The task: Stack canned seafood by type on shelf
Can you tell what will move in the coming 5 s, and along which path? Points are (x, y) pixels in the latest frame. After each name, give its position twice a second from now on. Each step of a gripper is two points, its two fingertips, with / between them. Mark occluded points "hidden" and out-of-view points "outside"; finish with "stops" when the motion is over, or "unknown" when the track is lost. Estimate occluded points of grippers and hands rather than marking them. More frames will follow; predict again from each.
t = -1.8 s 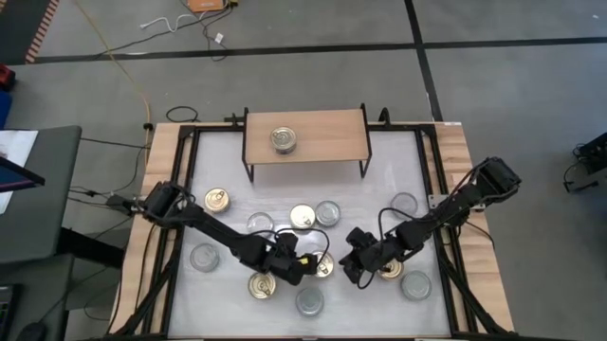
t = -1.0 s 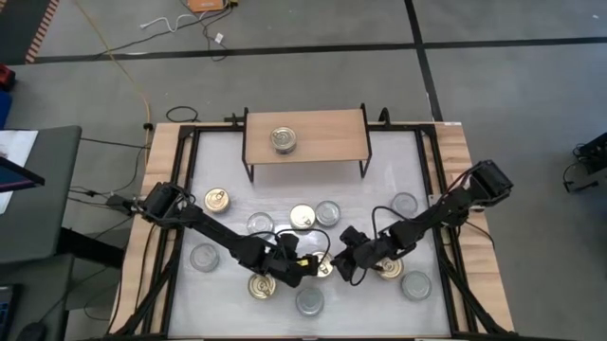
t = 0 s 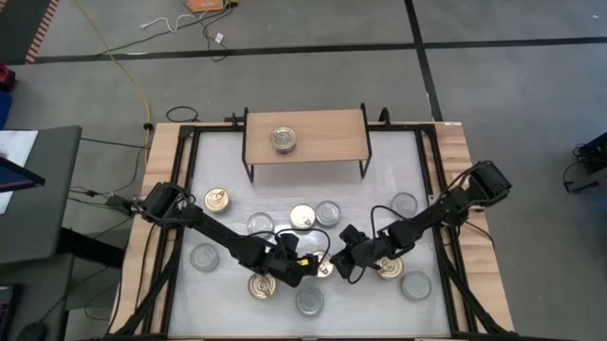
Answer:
gold pull-tab can: (321, 264) (321, 264) (321, 264) (321, 265) (321, 266) (324, 268) (326, 268) (326, 268) (328, 268) (330, 269) (333, 262)
robot's left gripper: (304, 262)/(318, 264) (304, 262)/(319, 264) (308, 258)/(322, 259) (306, 261)/(320, 262) (307, 265)/(321, 266) (307, 268)/(322, 269) (315, 273)/(328, 273) (316, 272)/(329, 272) (318, 265)/(330, 264) (320, 265)/(329, 264) (324, 260)/(332, 260)
robot's right gripper: (330, 260)/(333, 257) (330, 260)/(333, 257) (330, 258)/(332, 254) (330, 257)/(332, 255) (330, 257)/(332, 255) (332, 257)/(333, 255) (333, 257)/(334, 256) (333, 257)/(334, 256) (335, 257)/(335, 256) (337, 255)/(338, 254) (361, 245)/(364, 242)

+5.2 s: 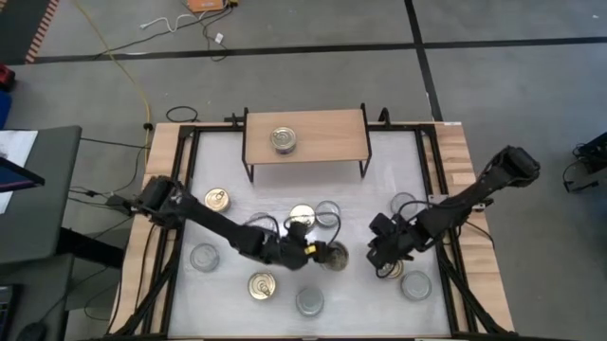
gold pull-tab can: (334, 257) (318, 182) (297, 133) (292, 132) (289, 130) (286, 129) (285, 130) stops
robot's left gripper: (326, 247)/(334, 248) (305, 160)/(312, 159) (284, 122)/(291, 119) (283, 126)/(290, 125) (282, 123)/(289, 121) (276, 123)/(284, 122) (276, 125)/(284, 123) (275, 127)/(286, 125) (272, 129)/(284, 127) (270, 125)/(283, 124) (248, 145)/(260, 151)
robot's right gripper: (369, 245)/(371, 242) (368, 243)/(371, 240) (362, 229)/(365, 227) (358, 219)/(361, 217) (357, 217)/(360, 215) (357, 217)/(360, 215) (357, 217)/(360, 215) (357, 217)/(360, 215) (357, 216)/(360, 214) (356, 216)/(360, 214) (357, 220)/(360, 218)

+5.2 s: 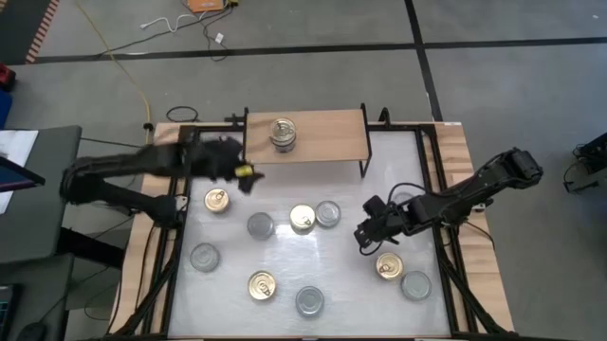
silver can: (309, 301) (309, 301) (309, 301) (309, 301) (309, 301) (323, 282) (337, 263) (345, 251) stops
robot's left gripper: (255, 167)/(265, 177) (270, 235)/(275, 252) (286, 268)/(288, 287) (297, 269)/(300, 285) (295, 265)/(298, 282) (285, 257)/(287, 276) (279, 252)/(280, 271) (281, 243)/(284, 261) (299, 239)/(305, 254) (320, 242)/(330, 255) (322, 238)/(332, 249)
robot's right gripper: (358, 228)/(361, 225) (364, 243)/(366, 240) (351, 252)/(352, 249) (337, 269)/(338, 268) (314, 290)/(314, 290) (310, 295)/(310, 294) (335, 253)/(335, 252) (365, 242)/(365, 241) (373, 230)/(373, 230) (366, 231)/(368, 229) (361, 237)/(362, 234)

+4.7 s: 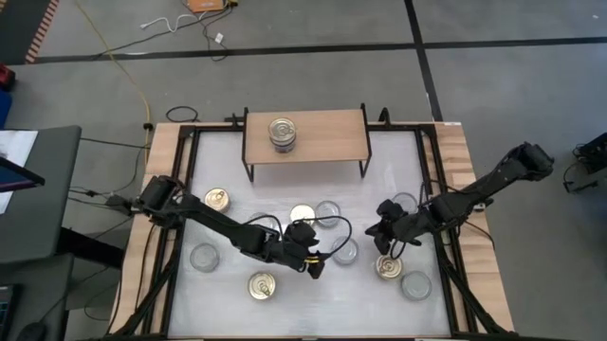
silver can: (344, 251) (344, 251) (344, 251) (340, 255) (333, 257) (331, 258) (331, 257) (329, 259) (327, 263) stops
robot's left gripper: (321, 243)/(331, 254) (322, 238)/(332, 248) (324, 240)/(335, 247) (322, 251)/(333, 257) (316, 254)/(328, 258) (316, 254)/(328, 256) (318, 254)/(331, 256) (319, 252)/(331, 254) (318, 253)/(331, 256) (318, 264)/(331, 265) (317, 271)/(330, 270)
robot's right gripper: (365, 232)/(367, 230) (358, 242)/(361, 237) (354, 250)/(359, 243) (348, 255)/(352, 251) (342, 255)/(345, 251) (342, 253)/(345, 248) (340, 251)/(343, 247) (339, 250)/(342, 246) (336, 256)/(338, 253) stops

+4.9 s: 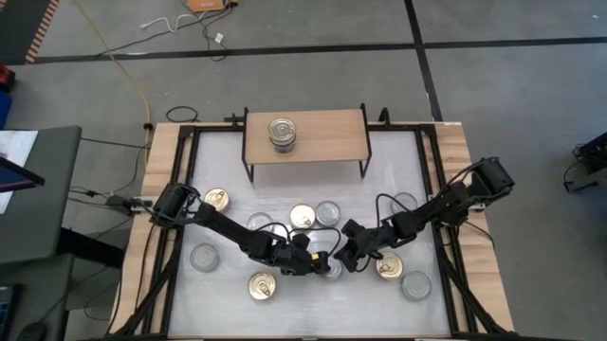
silver can: (329, 267) (329, 267) (331, 267) (330, 267) (332, 267) (333, 267) (334, 265) (336, 262) (339, 259) (343, 248) (348, 238)
robot's left gripper: (317, 271)/(330, 270) (317, 272)/(330, 270) (320, 274)/(332, 271) (317, 274)/(330, 272) (324, 273)/(335, 269) (325, 267)/(337, 263) (326, 266)/(333, 264) (327, 265)/(332, 265) (332, 256)/(337, 256) (335, 241)/(340, 242) (341, 236)/(346, 236)
robot's right gripper: (337, 255)/(338, 254) (338, 255)/(339, 254) (339, 255)/(340, 254) (339, 255)/(340, 254) (340, 255)/(341, 254) (341, 257)/(342, 255) (342, 256)/(343, 254) (352, 252)/(354, 249) (374, 228)/(380, 220) (381, 228)/(385, 223) (370, 218)/(370, 216)

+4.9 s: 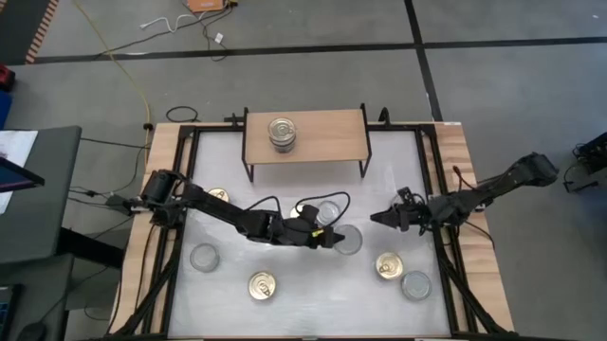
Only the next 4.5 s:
silver can: (347, 240) (352, 233) (354, 229) (354, 232) (355, 229) (356, 226) (356, 225) (356, 225) (355, 225) (351, 211)
robot's left gripper: (339, 237)/(344, 237) (346, 230)/(350, 230) (347, 225)/(351, 225) (348, 226)/(351, 226) (348, 226)/(351, 226) (349, 223)/(353, 223) (349, 222)/(353, 222) (349, 222)/(353, 222) (348, 218)/(354, 221) (316, 199)/(322, 209)
robot's right gripper: (370, 218)/(370, 216) (370, 217)/(369, 216) (363, 223)/(362, 221) (362, 229)/(362, 226) (362, 227)/(362, 225) (362, 228)/(362, 224) (360, 227)/(359, 223) (359, 227)/(359, 224) (359, 226)/(359, 223) (355, 213)/(356, 211)

